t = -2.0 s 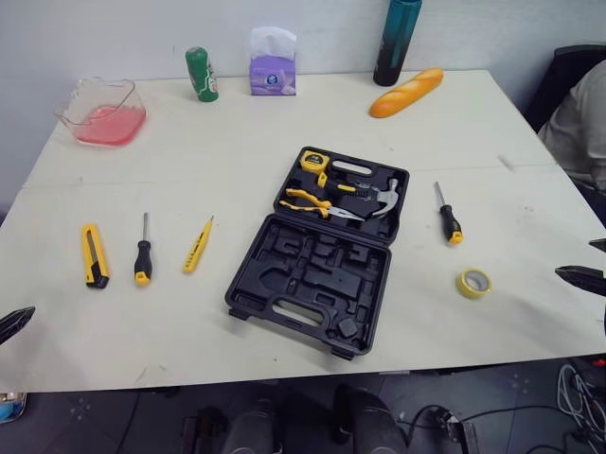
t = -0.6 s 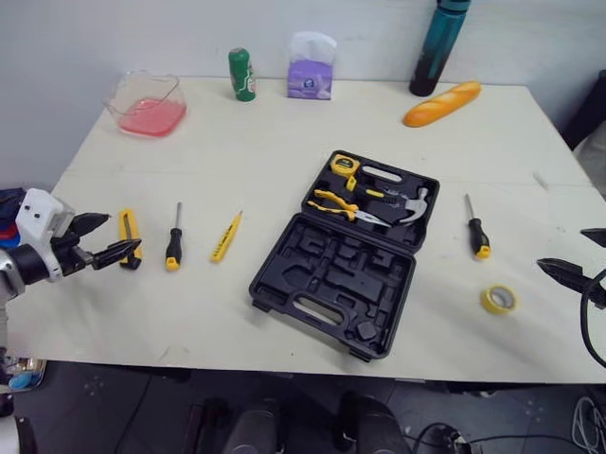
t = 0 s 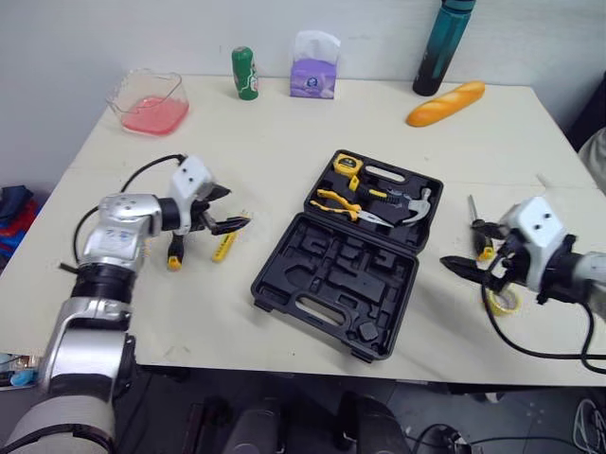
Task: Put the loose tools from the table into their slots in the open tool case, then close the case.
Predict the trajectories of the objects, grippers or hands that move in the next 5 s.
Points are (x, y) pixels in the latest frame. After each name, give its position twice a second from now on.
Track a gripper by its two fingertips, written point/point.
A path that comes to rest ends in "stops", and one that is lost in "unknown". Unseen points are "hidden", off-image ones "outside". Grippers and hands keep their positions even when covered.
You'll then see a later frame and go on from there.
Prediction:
black tool case: (349, 257) (353, 256) (350, 255) (352, 258) (350, 265) (352, 269) stops
flathead screwdriver: (177, 240) (180, 238) (177, 237) (174, 239) (167, 243) (169, 243) (171, 242) (172, 243) (173, 241) (184, 235) (240, 209)
yellow utility knife: (132, 237) (134, 234) (131, 236) (128, 238) (120, 243) (122, 242) (123, 241) (125, 241) stops
left gripper: (251, 219)/(231, 191) (279, 207)/(278, 202) (305, 211)/(303, 207) (301, 218)/(300, 214) (290, 241)/(289, 236) (268, 257)/(266, 249) (154, 290)/(135, 280) (78, 287)/(34, 285) (166, 263)/(124, 262) (194, 245)/(169, 242) (241, 224)/(229, 207)
right gripper: (439, 260)/(471, 226) (424, 249)/(427, 244) (426, 251)/(429, 247) (417, 255)/(419, 250) (411, 249)/(412, 245) (428, 249)/(433, 243) (522, 254)/(538, 239) (553, 265)/(569, 240) (416, 256)/(431, 212) (326, 258)/(338, 206) (354, 257)/(368, 211)

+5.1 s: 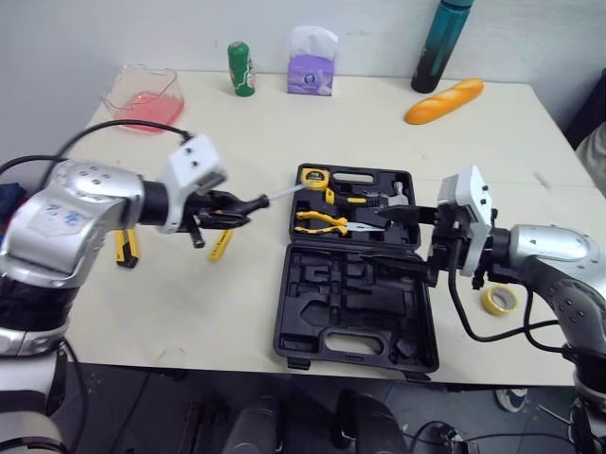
flathead screwdriver: (252, 204) (326, 246) (333, 254) (333, 259) (338, 260) (335, 262) (331, 265) (328, 262) (325, 260) stops
Phillips screwdriver: (479, 231) (478, 230) (480, 231) (478, 230) (482, 233) (477, 236) (471, 236) (471, 233) (471, 230) (468, 228) (464, 226)
yellow voltage tester pen: (225, 236) (225, 236) (227, 236) (225, 236) (229, 236) (229, 240) (224, 244) (223, 243) (221, 241) (218, 242) (214, 243)
yellow utility knife: (127, 236) (126, 236) (128, 236) (126, 236) (132, 234) (135, 240) (131, 245) (127, 245) (124, 245) (120, 247) (115, 250)
yellow tape roll: (499, 300) (498, 299) (500, 300) (498, 299) (503, 302) (498, 303) (492, 302) (492, 299) (493, 296) (490, 294) (487, 291)
left gripper: (250, 219)/(241, 201) (311, 254)/(314, 245) (322, 260)/(328, 248) (327, 263)/(333, 237) (340, 251)/(339, 246) (341, 265)/(341, 259) (336, 267)/(334, 257) (159, 280)/(130, 271) (74, 283)/(33, 275) (218, 254)/(199, 216) (314, 240)/(310, 189)
right gripper: (360, 257)/(374, 212) (396, 288)/(419, 250) (406, 293)/(433, 256) (405, 292)/(433, 256) (404, 288)/(432, 250) (404, 292)/(430, 256) (410, 296)/(438, 261) (536, 291)/(558, 267) (576, 280)/(602, 261) (499, 247)/(543, 239) (462, 235)/(493, 232)

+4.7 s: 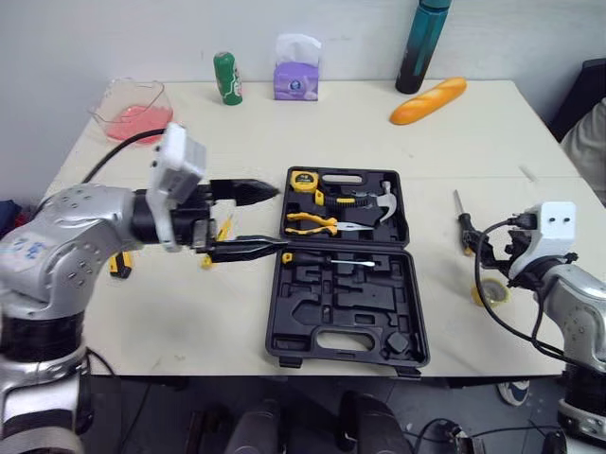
Phillips screwdriver: (467, 228) (462, 225) (420, 243) (371, 266) (366, 272) (365, 276) (363, 277) (363, 278) (363, 278) (360, 278) (358, 277)
yellow utility knife: (119, 248) (112, 251) (111, 251) (113, 248) (113, 247) (116, 245) (113, 247) (113, 248) (114, 249) (109, 253) (106, 253)
left gripper: (289, 244)/(280, 191) (331, 238)/(330, 188) (308, 263)/(310, 216) (266, 297)/(268, 251) (278, 296)/(280, 249) (289, 295)/(293, 246) (294, 293)/(297, 244) (263, 283)/(252, 246) (153, 285)/(122, 275) (49, 291)/(15, 294) (141, 268)/(107, 262)
right gripper: (467, 236)/(509, 233) (458, 235)/(482, 231) (418, 253)/(426, 245) (373, 277)/(370, 262) (375, 287)/(373, 264) (359, 278)/(357, 252) (349, 277)/(350, 267) (388, 261)/(395, 252) (475, 274)/(503, 258) (574, 295)/(593, 276) (486, 263)/(505, 233)

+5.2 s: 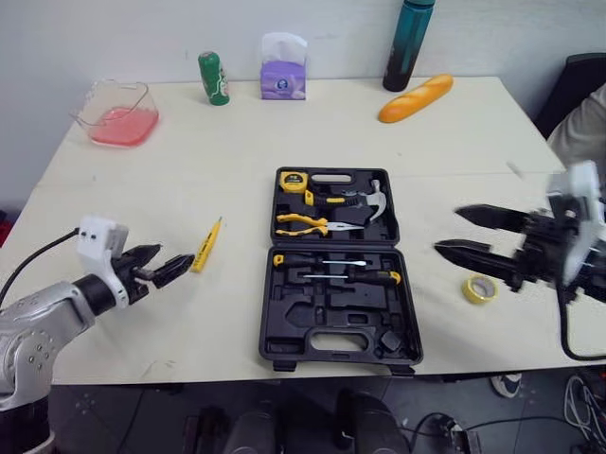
yellow voltage tester pen: (206, 246) (214, 242) (222, 239) (261, 266) (295, 283) (312, 287) (318, 287) (322, 287) (322, 288) (317, 288) (315, 288)
yellow utility knife: (105, 253) (112, 249) (121, 245) (112, 248) (110, 249) (113, 247) (115, 246) (116, 245) (116, 245) (116, 246) (111, 249)
yellow tape roll: (479, 288) (489, 295) (492, 298) (488, 294) (487, 293) (489, 294) (490, 295) (491, 295) (491, 295) (489, 295) hidden
left gripper: (195, 256)/(161, 246) (224, 256)/(192, 246) (221, 247)/(209, 241) (254, 273)/(253, 261) (288, 291)/(290, 278) (308, 296)/(310, 278) (318, 299)/(321, 267) (321, 290)/(328, 271) (335, 288)/(337, 282) (321, 287)/(323, 282) (314, 292)/(318, 268)
right gripper: (434, 246)/(454, 210) (348, 269)/(358, 216) (333, 270)/(345, 221) (346, 293)/(357, 243) (358, 313)/(372, 262) (366, 319)/(381, 269) (373, 317)/(386, 267) (375, 315)/(387, 265) (375, 316)/(387, 268) (377, 318)/(390, 270) (380, 313)/(394, 267)

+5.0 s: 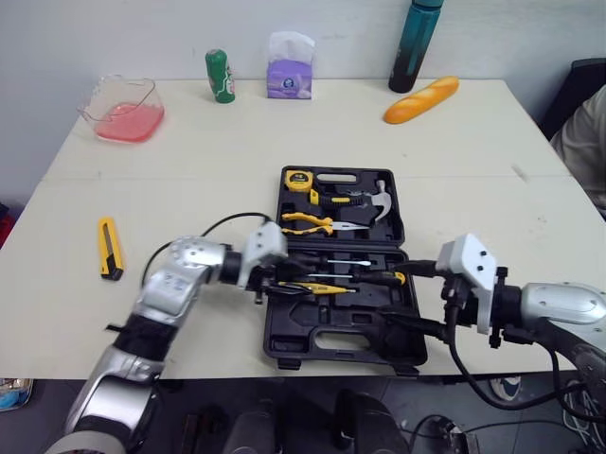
flathead screwdriver: (319, 260) (321, 261) (319, 262) (318, 261) (320, 260) (321, 260) (322, 260) (324, 260) (329, 259) stops
Phillips screwdriver: (362, 277) (363, 278) (362, 278) (361, 278) (362, 277) (363, 277) (364, 278) (367, 278) (371, 279) stops
yellow utility knife: (111, 249) (112, 248) (110, 249) (108, 250) (111, 248) (126, 238) (190, 229) (308, 295) (340, 310) (347, 313) (349, 315)
left gripper: (313, 292)/(318, 267) (117, 297)/(86, 284) (105, 277)/(65, 275) (122, 257)/(80, 262) (135, 250)/(101, 250) (138, 240)/(119, 240) (196, 238)/(184, 231) (300, 302)/(301, 287) (332, 318)/(336, 300) (341, 316)/(345, 302) (348, 311)/(351, 304)
right gripper: (380, 313)/(394, 267) (526, 303)/(563, 278) (469, 276)/(497, 243) (382, 255)/(398, 210) (318, 258)/(327, 207) (325, 257)/(334, 205) (374, 272)/(384, 221) (408, 327)/(424, 278) (414, 342)/(432, 294) (411, 342)/(428, 294) (407, 341)/(425, 293)

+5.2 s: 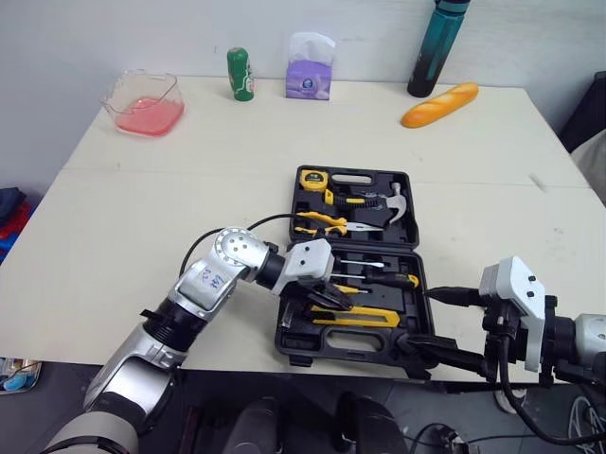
yellow tape roll: hidden hidden (492, 297) (487, 294) (486, 292) (487, 292) (490, 293) (466, 305) (426, 323) (403, 336) (403, 337)
left gripper: (350, 309)/(353, 305) (349, 314)/(353, 310) (288, 289)/(283, 254) (186, 268)/(165, 237) (259, 281)/(255, 235) (323, 297)/(330, 239) (337, 301)/(344, 242) (335, 312)/(344, 253) (326, 333)/(340, 274) (321, 345)/(338, 286) (321, 345)/(338, 286)
right gripper: (406, 340)/(424, 293) (406, 340)/(424, 293) (463, 325)/(491, 291) (571, 331)/(586, 296) (535, 334)/(542, 290) (498, 328)/(499, 289) (486, 314)/(489, 292) (459, 320)/(463, 305) (420, 343)/(425, 325) (402, 362)/(401, 330) (411, 371)/(400, 318)

